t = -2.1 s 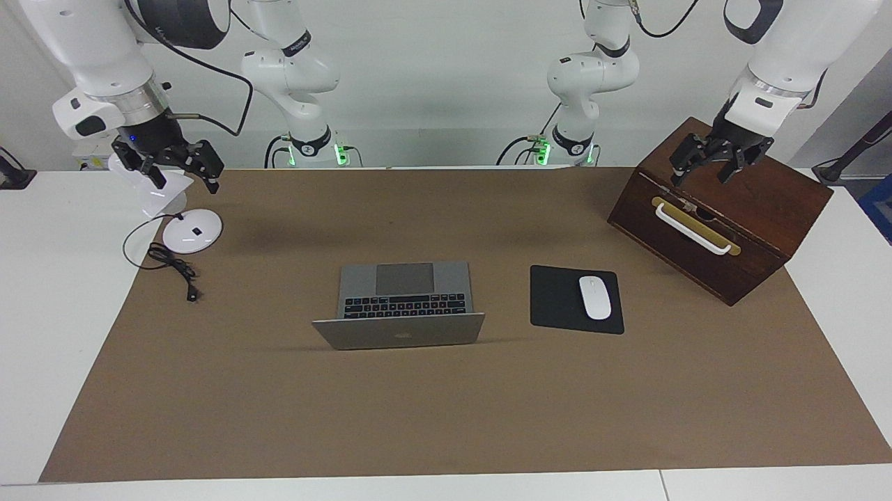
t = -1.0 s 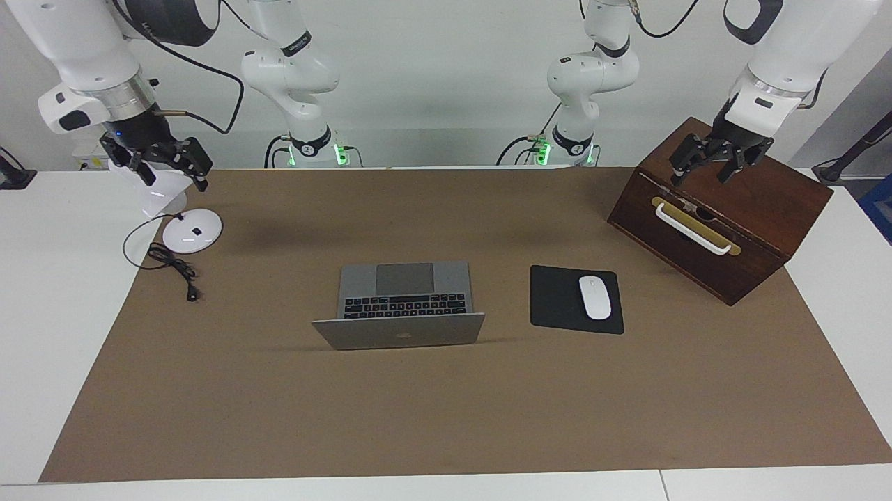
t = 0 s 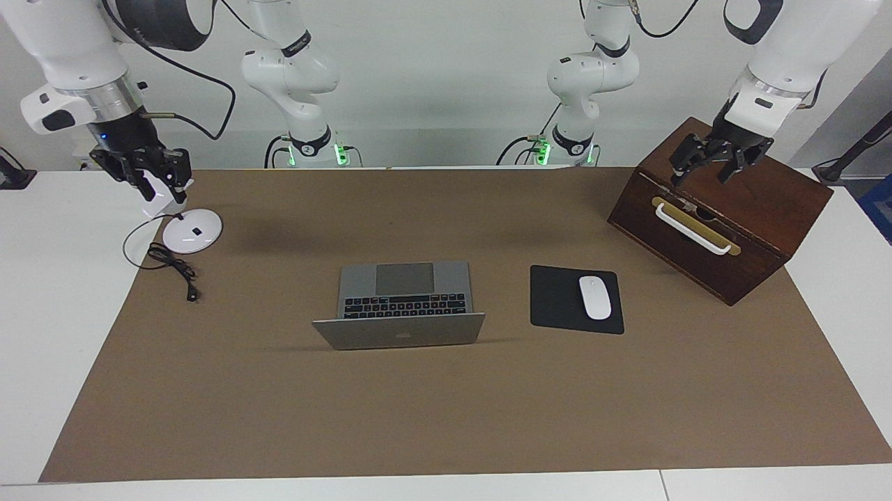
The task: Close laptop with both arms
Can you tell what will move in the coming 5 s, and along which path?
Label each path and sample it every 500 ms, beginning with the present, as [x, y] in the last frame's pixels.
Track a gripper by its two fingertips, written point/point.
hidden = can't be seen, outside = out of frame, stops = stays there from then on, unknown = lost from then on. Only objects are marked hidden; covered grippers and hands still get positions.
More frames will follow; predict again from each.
robot's left gripper: [679, 182]/[721, 178] [680, 182]/[720, 178] [696, 186]/[699, 186] [697, 196]/[697, 196] [662, 218]/[662, 218] [601, 232]/[602, 232] [561, 240]/[562, 240] [531, 250]/[531, 250] [500, 259]/[500, 259] [474, 261]/[474, 261] [466, 265]/[467, 266]
robot's right gripper: [155, 205]/[171, 207] [150, 245]/[151, 245] [135, 300]/[135, 301] [135, 353]/[136, 353] [172, 392]/[172, 392] [169, 410]/[170, 410] [228, 423]/[228, 423] [285, 428]/[286, 428] [323, 421]/[323, 421] [345, 416]/[346, 416] [373, 394]/[374, 394]

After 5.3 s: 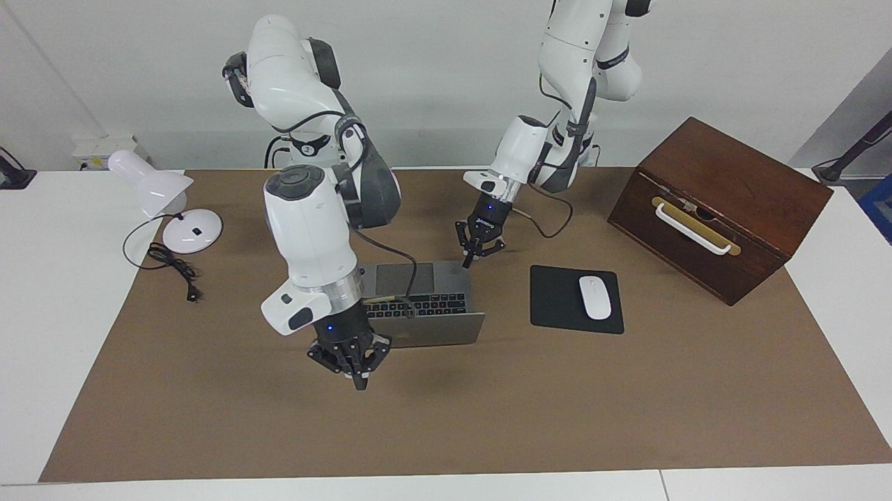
robot's right gripper: [360, 386]/[361, 386] [353, 362]/[353, 362] [348, 330]/[348, 330] [355, 316]/[355, 316] [361, 310]/[362, 310] [364, 296]/[365, 296] [361, 282]/[361, 282] [356, 277]/[356, 277] [355, 275]/[356, 275] [356, 279]/[357, 279] [358, 285]/[358, 285]

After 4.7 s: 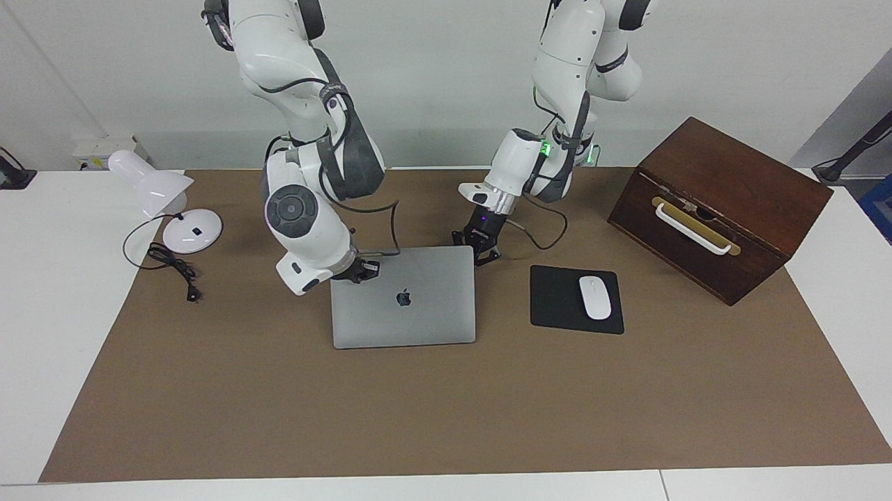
robot's right gripper: [356, 280]/[357, 280] [358, 285]/[358, 285] [358, 287]/[359, 287] [360, 288]/[361, 288] [361, 291]/[361, 291] [362, 294]/[362, 294] [365, 294]/[366, 294] [366, 294]/[366, 294] [366, 291]/[366, 291] [361, 271]/[361, 271] [320, 255]/[321, 255]

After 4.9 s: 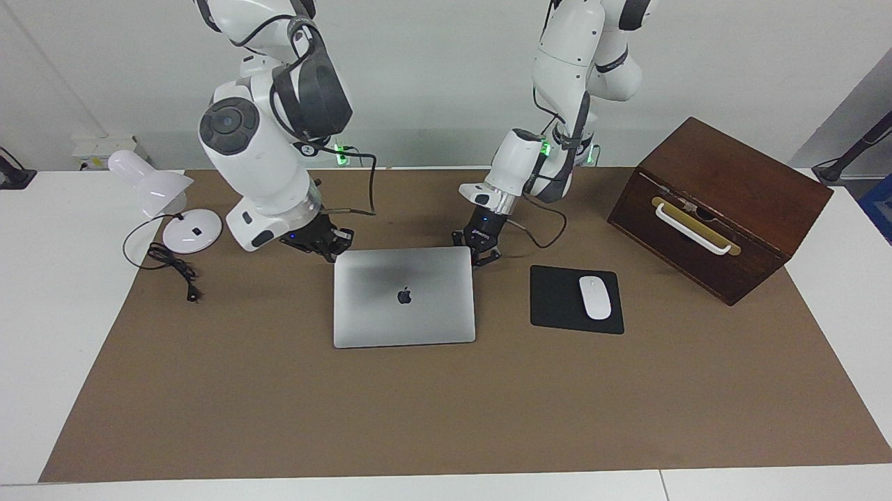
robot's left gripper: [463, 278]/[463, 278] [462, 277]/[463, 277] [463, 265]/[464, 265] [472, 242]/[472, 243] [493, 223]/[493, 224] [538, 204]/[539, 204] [583, 196]/[597, 197] [624, 187]/[668, 188] [658, 176]/[703, 175] [691, 170]/[738, 168] [685, 187]/[729, 185]
robot's right gripper: [333, 259]/[334, 259] [287, 251]/[288, 251] [248, 243]/[248, 243] [220, 230]/[221, 230] [194, 228]/[235, 229] [193, 211]/[242, 213] [207, 197]/[255, 196] [215, 198]/[264, 196] [210, 196]/[261, 196] stops

